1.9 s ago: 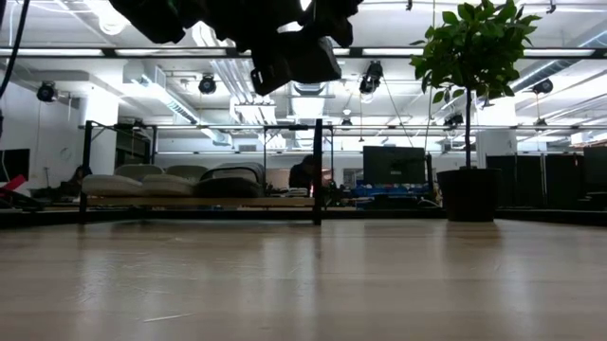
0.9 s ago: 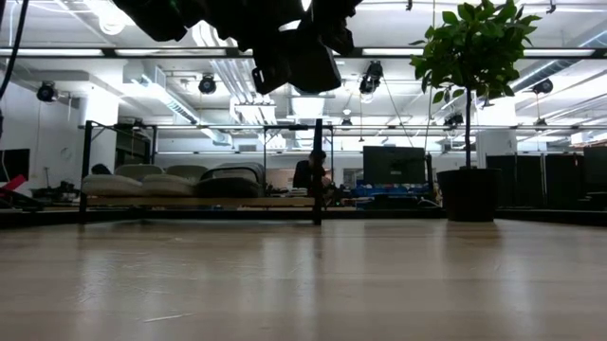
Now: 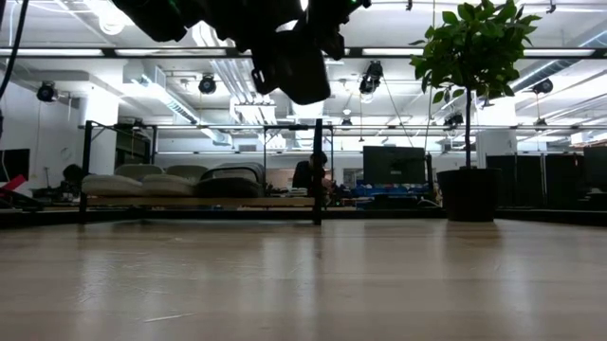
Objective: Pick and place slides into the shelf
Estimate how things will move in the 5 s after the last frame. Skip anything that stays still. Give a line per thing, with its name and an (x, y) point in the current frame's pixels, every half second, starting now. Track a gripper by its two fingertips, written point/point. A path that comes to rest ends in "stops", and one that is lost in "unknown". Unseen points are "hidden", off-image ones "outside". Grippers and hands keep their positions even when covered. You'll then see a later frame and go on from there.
black slide sandal: (296, 68) (291, 72) (286, 75) (282, 76) (278, 76) (274, 77) (279, 94) (273, 113) (280, 134) (284, 148) (285, 151)
robot's left gripper: (282, 49)/(284, 56) (274, 53)/(277, 61) (273, 55)/(276, 68) (265, 53)/(271, 74) (236, 40)/(244, 58) (195, 31)/(207, 45) (190, 31)/(203, 44) (189, 33)/(202, 46) (186, 43)/(198, 58) stops
robot's right gripper: (296, 37)/(296, 37) (291, 46)/(291, 46) (288, 44)/(288, 44) (290, 46)/(290, 46) (289, 45)/(289, 45) (280, 42)/(280, 42) (287, 62)/(287, 62) (285, 83)/(285, 83) (289, 106)/(289, 106) (293, 121)/(293, 121) (295, 130)/(295, 130)

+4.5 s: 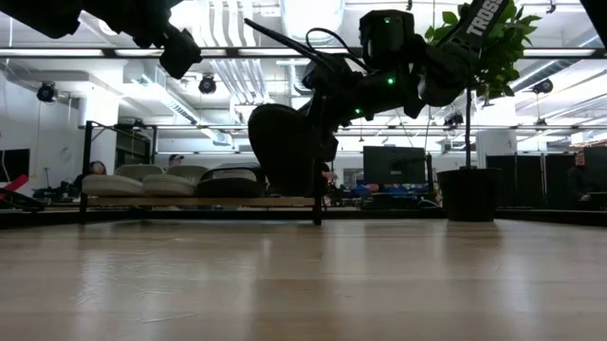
black slide sandal: (284, 148) (285, 151) (286, 153) (288, 155) stops
robot's right gripper: (293, 121)/(293, 121) (295, 130)/(295, 130) (294, 127)/(295, 123) (298, 133)/(301, 124) (298, 133)/(302, 124) (281, 107)/(285, 100) (285, 118)/(286, 118) (292, 135)/(292, 135) (292, 133)/(292, 133) (280, 99)/(282, 98) (273, 92)/(276, 90)

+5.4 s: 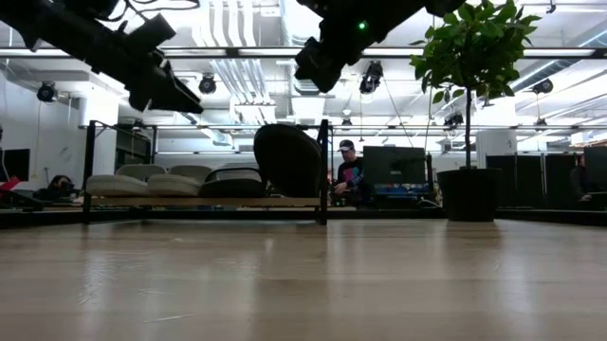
black slide sandal: (288, 159) (288, 159) (288, 159) (288, 159) (288, 159) (288, 159) (287, 159) (285, 159) (282, 162) (276, 163) (274, 167)
black slide sandal: (234, 182) (234, 182) (234, 182) (234, 182) (234, 182) (234, 182) (233, 182) (230, 182) (228, 182) (223, 182) (220, 182)
white slide sandal: (179, 182) (179, 182) (179, 182) (179, 182) (179, 182) (179, 182) (178, 181) (175, 181) (173, 181) (168, 181) (166, 181)
robot's left gripper: (197, 97)/(200, 105) (214, 142)/(213, 151) (220, 155)/(220, 168) (215, 161)/(215, 176) (215, 167)/(216, 175) (215, 170)/(215, 171) (212, 169)/(212, 170) (211, 164)/(211, 165) (207, 169)/(207, 170) (202, 170)/(202, 170) (198, 169)/(198, 169)
robot's right gripper: (297, 75)/(301, 70) (319, 64)/(323, 60) (323, 68)/(327, 65) (325, 75)/(329, 71) (326, 75)/(329, 72) (326, 75)/(329, 72) (301, 77)/(303, 75) (290, 100)/(292, 92) (293, 97)/(298, 87) (294, 99)/(299, 89) (297, 104)/(301, 94)

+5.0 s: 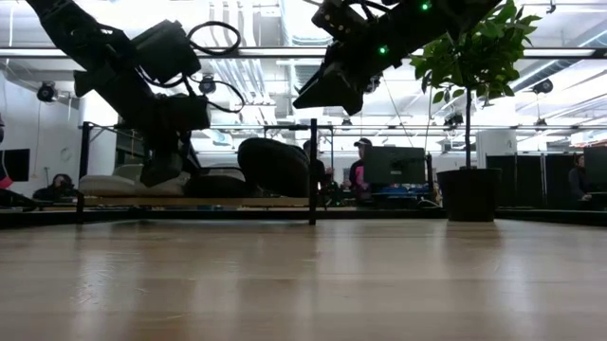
black slide sandal: (274, 167) (274, 171) (273, 176) stops
robot's left gripper: (198, 169)/(198, 169) (194, 162)/(194, 163) (197, 166)/(197, 168) (206, 161)/(205, 173) (230, 92)/(224, 87) (229, 27)/(228, 27) (191, 38)/(191, 38) (131, 16)/(131, 16) (127, 40)/(127, 40) (135, 73)/(135, 73) (139, 71)/(139, 71)
robot's right gripper: (297, 104)/(301, 94) (297, 105)/(302, 96) (298, 107)/(302, 98) (298, 107)/(302, 98) (302, 97)/(306, 91) (322, 89)/(325, 87) (326, 95)/(328, 92) (327, 97)/(329, 95) (328, 99)/(329, 97) (327, 98)/(329, 96) (355, 36)/(355, 38)

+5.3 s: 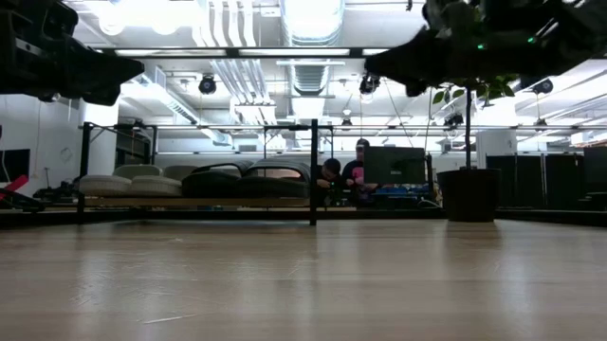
robot's left gripper: (141, 73)/(141, 73) (142, 76)/(142, 76) (142, 81)/(142, 81) (143, 81)/(143, 81) (143, 81)/(143, 81) (133, 73)/(133, 73) (128, 69)/(128, 69) (139, 70)/(139, 70) (139, 78)/(139, 78) stops
robot's right gripper: (368, 64)/(367, 66) (370, 64)/(370, 64) (420, 85)/(420, 85) (438, 101)/(438, 101) (464, 88)/(464, 88) (476, 85)/(476, 85) stops

